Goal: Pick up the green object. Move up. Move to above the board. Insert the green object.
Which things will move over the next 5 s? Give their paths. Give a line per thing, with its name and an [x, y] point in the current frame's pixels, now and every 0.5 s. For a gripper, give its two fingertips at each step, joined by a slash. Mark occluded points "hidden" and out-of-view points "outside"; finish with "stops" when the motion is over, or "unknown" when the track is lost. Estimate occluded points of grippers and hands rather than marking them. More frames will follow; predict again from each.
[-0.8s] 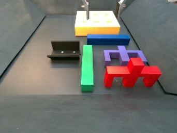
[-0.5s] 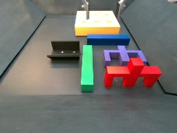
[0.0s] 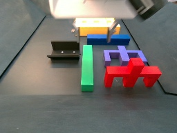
green rectangular bar: [87, 67] [87, 67] [87, 67] [87, 67] [87, 67] [87, 67] [87, 67] [87, 67] [87, 59] [87, 43] [87, 6]
gripper: [79, 40]/[106, 40] [74, 52]/[98, 54] [75, 60]/[97, 62] [75, 62]/[97, 63] [76, 65]/[97, 66] [82, 65]/[91, 65] [82, 64]/[92, 65] [82, 65]/[92, 66] [83, 63]/[92, 64] [82, 42]/[94, 43] outside

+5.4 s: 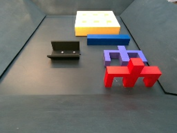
green rectangular bar: hidden hidden hidden hidden hidden [105, 2] [105, 4] [104, 10] [104, 14] [104, 15] [103, 16]
gripper: outside outside outside outside outside outside [99, 4]/[106, 4] [99, 10]/[106, 10] [100, 15]/[106, 15] [100, 16]/[106, 16] [99, 17]/[105, 16]

